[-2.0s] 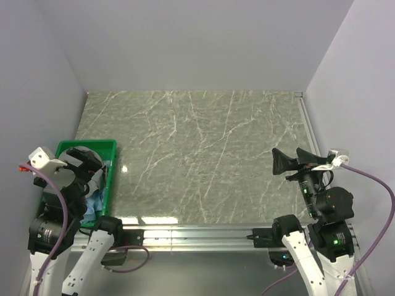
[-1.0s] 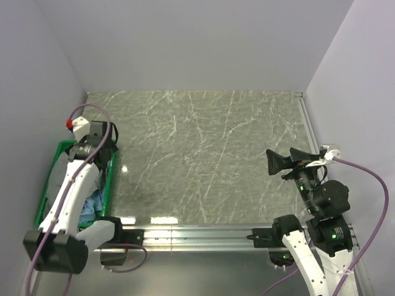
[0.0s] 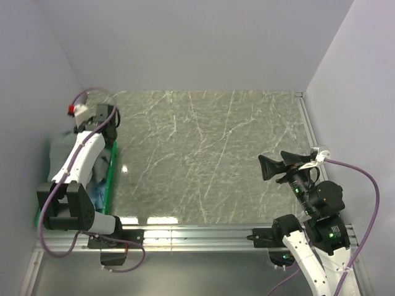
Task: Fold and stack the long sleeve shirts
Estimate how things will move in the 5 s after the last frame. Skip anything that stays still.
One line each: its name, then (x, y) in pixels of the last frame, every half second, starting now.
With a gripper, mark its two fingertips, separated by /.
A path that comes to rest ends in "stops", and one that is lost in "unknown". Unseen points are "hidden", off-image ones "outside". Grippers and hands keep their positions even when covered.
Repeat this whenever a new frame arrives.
grey long sleeve shirt: (75, 162) (142, 135) (213, 118) (211, 132) (210, 146) (209, 155) (213, 155) (222, 164) (223, 173) stops
robot's left gripper: (83, 147)/(83, 147) (135, 72)/(135, 72) (189, 100)/(198, 101) (147, 149)/(167, 143) (145, 153)/(165, 147) (141, 150)/(161, 145) (140, 150)/(160, 144) (139, 149)/(158, 143) (151, 156)/(168, 150) (171, 161)/(188, 157) (180, 168)/(190, 166)
robot's right gripper: (260, 154)/(279, 150) (259, 154)/(279, 151) (262, 156)/(282, 152) (236, 157)/(253, 154) (215, 170)/(230, 169) (207, 168)/(220, 167) (230, 163)/(230, 163) (243, 159)/(243, 159) (223, 198)/(232, 191) (236, 169)/(248, 168) (241, 169)/(252, 172)

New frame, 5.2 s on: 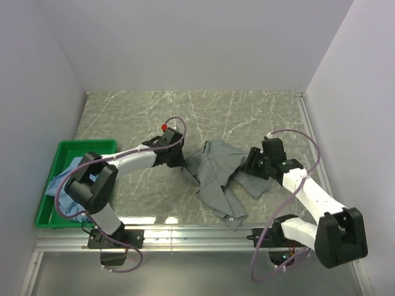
grey long sleeve shirt: (222, 176) (210, 165) (202, 161) (200, 162) (200, 162) (200, 158) (194, 130) (192, 108) (189, 111) (185, 96) (181, 127)
robot's left gripper: (184, 164)/(184, 164) (162, 132)/(162, 132) (152, 139)/(152, 139) (147, 140)/(147, 140) (144, 138)/(144, 138) (143, 138)/(143, 138) (146, 90)/(146, 90) (157, 36)/(157, 36) (142, 71)/(142, 71) (159, 19)/(159, 19) (144, 64)/(144, 64)
robot's right gripper: (242, 169)/(253, 173) (245, 159)/(254, 164) (220, 156)/(232, 154) (196, 187)/(206, 178) (198, 196)/(207, 187) (202, 191)/(202, 191) (236, 116)/(236, 116) (278, 73)/(278, 73) (256, 98)/(256, 98) (280, 43)/(280, 43) (277, 76)/(277, 76)

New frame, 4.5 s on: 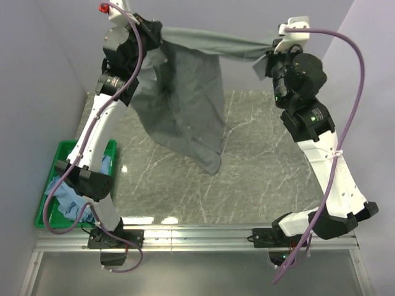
grey long sleeve shirt: (185, 94) (182, 124) (178, 155) (177, 168) (177, 168) (179, 165) (183, 161) (186, 157) (185, 162) (185, 167) (185, 168)
robot's left gripper: (158, 22)/(158, 22) (146, 57)/(146, 57) (135, 155)/(135, 155) (127, 163)/(127, 163) (126, 163)/(126, 163) (126, 163)/(126, 163) (128, 163)/(128, 163) (136, 151)/(136, 151) (132, 180)/(133, 178) (121, 174)/(131, 165) (143, 150)/(158, 143)
robot's right gripper: (277, 46)/(277, 46) (283, 69)/(283, 69) (213, 187)/(214, 187) (213, 164)/(230, 162) (220, 140)/(234, 147) (224, 146)/(233, 151) (234, 148)/(234, 148) (261, 129)/(261, 129) (261, 169)/(265, 172) (254, 160)/(267, 168) (240, 167)/(251, 174)

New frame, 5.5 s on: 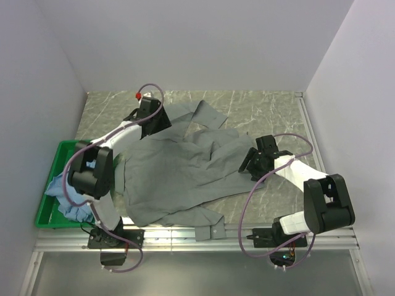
grey long sleeve shirt: (185, 168) (186, 167) (190, 165) (194, 163) (194, 163) (195, 163) (199, 160) (202, 157) (202, 157) (203, 155) (204, 152)
robot's left gripper: (159, 129)/(170, 125) (158, 135)/(168, 130) (146, 127)/(154, 120) (143, 123)/(153, 114) (155, 131)/(170, 123) (142, 178)/(157, 168) (145, 166)/(157, 157) (150, 149)/(165, 143) (147, 172)/(162, 166) (149, 166)/(164, 160) (138, 156)/(155, 146)
robot's right gripper: (240, 171)/(251, 178) (244, 171)/(255, 179) (249, 170)/(259, 179) (256, 173)/(267, 182) (241, 147)/(252, 154) (238, 148)/(248, 155) (256, 146)/(264, 156) (242, 130)/(250, 138) (213, 126)/(221, 133) (227, 123)/(236, 131) (246, 123)/(259, 135)

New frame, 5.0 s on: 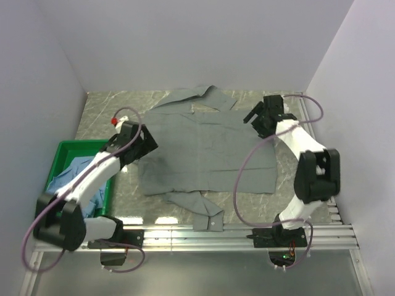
robot's left gripper: (138, 156)/(155, 146) (130, 188)/(146, 176) (137, 191)/(149, 182) (141, 192)/(151, 184) (146, 189)/(146, 189) (142, 179)/(142, 179) (143, 170)/(144, 170) (143, 165)/(146, 163) (135, 164)/(152, 153) (126, 158)/(144, 148) (122, 164)/(140, 155)
robot's right gripper: (246, 123)/(259, 135) (267, 167)/(280, 180) (266, 181)/(277, 194) (265, 184)/(273, 193) (270, 189)/(270, 189) (277, 176)/(277, 176) (276, 166)/(276, 166) (273, 154)/(273, 154) (265, 136)/(277, 145) (207, 173)/(219, 167) (194, 211)/(201, 198)

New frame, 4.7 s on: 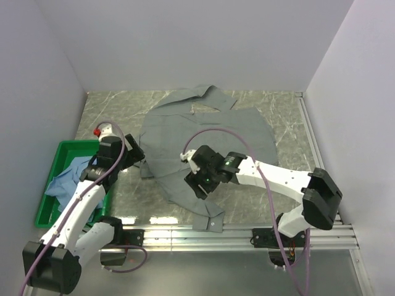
grey long sleeve shirt: (202, 146) (202, 146) (202, 145) (204, 137) (204, 136) stops
robot's left gripper: (124, 161)/(142, 151) (121, 162)/(139, 153) (120, 162)/(139, 153) (120, 162)/(139, 153) (122, 162)/(140, 153) (122, 162)/(141, 153) (122, 162)/(141, 153) (122, 162)/(141, 153) (123, 162)/(141, 153) (134, 163)/(151, 156) (153, 162)/(167, 156)
robot's right gripper: (198, 196)/(207, 185) (195, 214)/(200, 203) (199, 203)/(199, 203) (204, 144)/(204, 144) (210, 139)/(224, 136) (220, 162)/(231, 167) (215, 160)/(225, 166) (216, 163)/(219, 165) (217, 140)/(217, 140) (210, 103)/(210, 103) (201, 86)/(201, 86)

